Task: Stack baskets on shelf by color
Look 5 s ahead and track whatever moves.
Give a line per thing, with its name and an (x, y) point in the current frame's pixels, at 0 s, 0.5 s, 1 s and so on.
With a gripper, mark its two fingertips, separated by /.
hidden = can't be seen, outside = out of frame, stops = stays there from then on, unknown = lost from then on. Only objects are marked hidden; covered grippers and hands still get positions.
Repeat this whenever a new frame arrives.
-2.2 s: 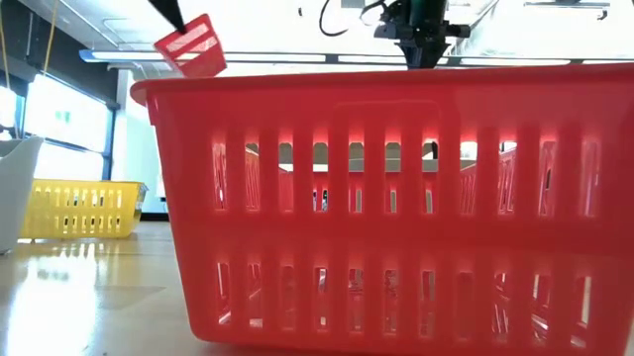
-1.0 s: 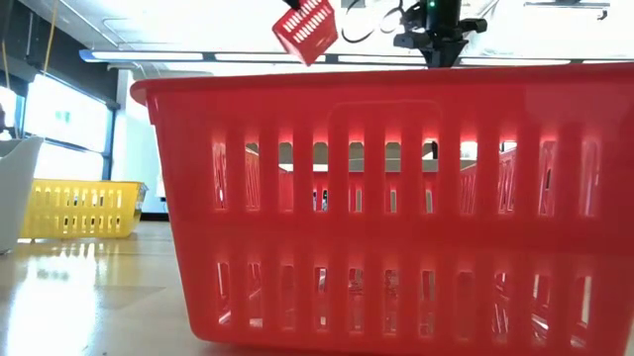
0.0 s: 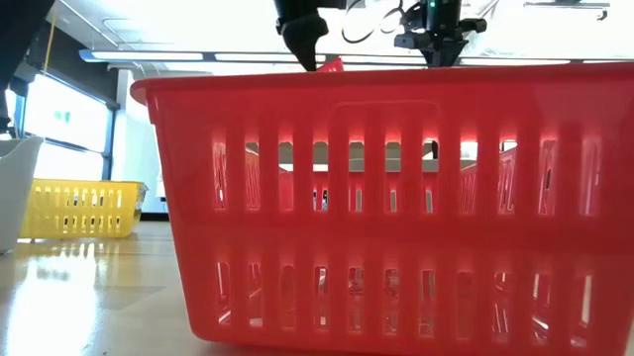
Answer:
robot's left gripper: (312, 74)/(312, 74) (310, 85)/(310, 85) (309, 91)/(309, 91) (314, 89)/(314, 89) (312, 92)/(312, 92) (312, 98)/(312, 98) (313, 99)/(314, 99) (313, 98)/(314, 99) (318, 97)/(319, 99) (314, 97)/(315, 100) (295, 78)/(295, 80)
robot's right gripper: (435, 84)/(440, 82) (435, 84)/(440, 82) (434, 84)/(440, 82) (434, 84)/(440, 82) (434, 84)/(440, 82) (434, 84)/(439, 83) (434, 84)/(439, 83) (434, 85)/(439, 83) (434, 85)/(439, 83) (428, 79)/(433, 78) (428, 51)/(434, 52)

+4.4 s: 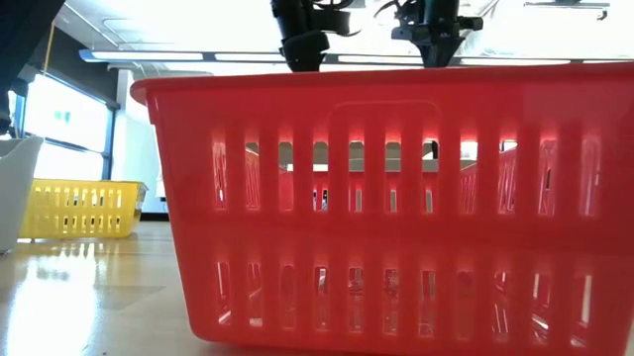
robot's left gripper: (315, 97)/(317, 99) (300, 81)/(300, 84) (282, 57)/(283, 58) (278, 54)/(279, 53) (278, 50)/(279, 47) (279, 50)/(281, 47) (286, 47)/(288, 44) stops
robot's right gripper: (429, 81)/(435, 80) (427, 60)/(432, 61) (443, 9)/(450, 15) outside outside outside outside outside outside outside outside

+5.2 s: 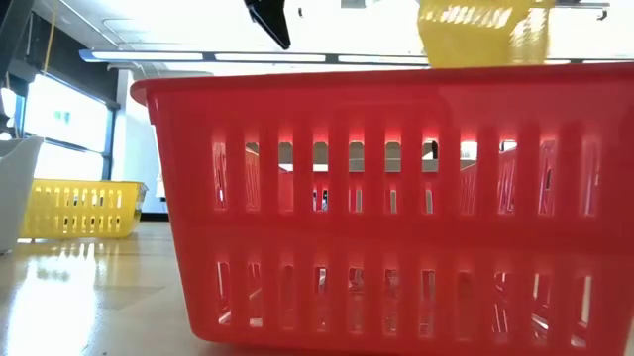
yellow slotted basket: (484, 30) (412, 58) (400, 78) (390, 85) hidden hidden hidden hidden hidden hidden hidden
robot's left gripper: (286, 47)/(286, 45) (269, 54)/(269, 51) (258, 57)/(260, 54) stops
robot's right gripper: outside (421, 56)/(421, 56) (414, 76)/(414, 76) (406, 81)/(406, 81) (401, 99)/(401, 99) (405, 101)/(405, 101) (407, 102)/(407, 102) (407, 102)/(404, 101) (412, 94)/(410, 93) (406, 96)/(407, 96) (393, 107)/(396, 108)

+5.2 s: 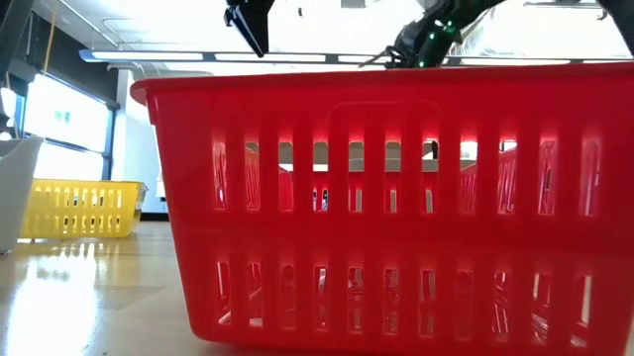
robot's left gripper: (260, 56)/(264, 53) (260, 56)/(264, 53) (260, 56)/(264, 53) (247, 55)/(250, 52) (226, 47)/(228, 41) (195, 49)/(194, 41) (181, 29)/(176, 15) (196, 21)/(192, 6) (193, 21)/(187, 6) (204, 21)/(202, 6) (189, 17)/outside
robot's right gripper: (392, 122)/(395, 123) (393, 136)/(395, 138) (398, 138)/(400, 140) (409, 124)/(412, 124) (423, 88)/(427, 90) (429, 46)/(434, 50) (440, 1)/(443, 10) outside outside outside outside

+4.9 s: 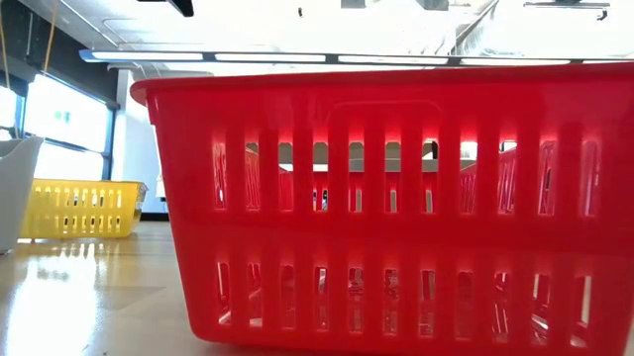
red slotted basket: (406, 210) (406, 210) (406, 210) (406, 210) (406, 210) (397, 145) (388, 80) (374, 26) (338, 20) (329, 23) (337, 42)
robot's left gripper: (189, 16)/outside (196, 21)/(200, 5) (201, 23)/(205, 9) (201, 21)/(201, 7) (203, 21)/(200, 8) (204, 20)/(199, 8) (204, 21)/(196, 11) (202, 15)/(193, 6) (187, 5)/outside stops
robot's right gripper: outside outside (448, 29)/(481, 54) (445, 126)/(491, 139) (471, 212)/(528, 218) (498, 226)/(501, 226) (478, 115)/(478, 115) (391, 29)/(391, 29) (345, 40)/(345, 40) (354, 19)/(354, 19) (362, 50)/(362, 50)

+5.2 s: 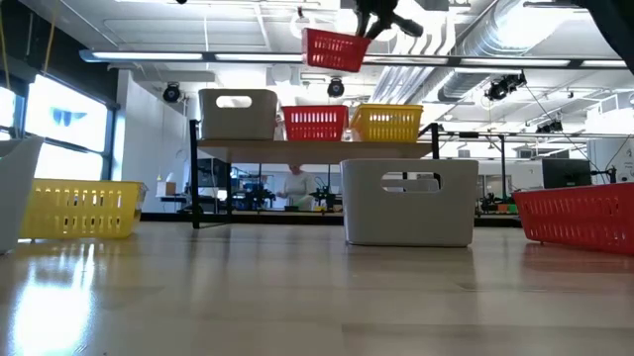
red slotted basket: (335, 49) (318, 60) (316, 76) (315, 91) (315, 105) (317, 115) stops
robot's left gripper: (184, 3)/outside (184, 3)/outside (183, 3)/outside (183, 3)/outside (183, 3)/outside (183, 3)/outside (183, 3)/outside (165, 12)/(160, 5) outside outside outside
robot's right gripper: (354, 55)/(354, 55) (342, 73)/(342, 73) (345, 94)/(345, 94) (341, 101)/(341, 101) (338, 111)/(338, 111) (337, 111)/(343, 114) (333, 101)/(342, 105) (333, 81)/(341, 85) (351, 67)/(358, 70) (351, 43)/(358, 48) (353, 25)/(364, 34)

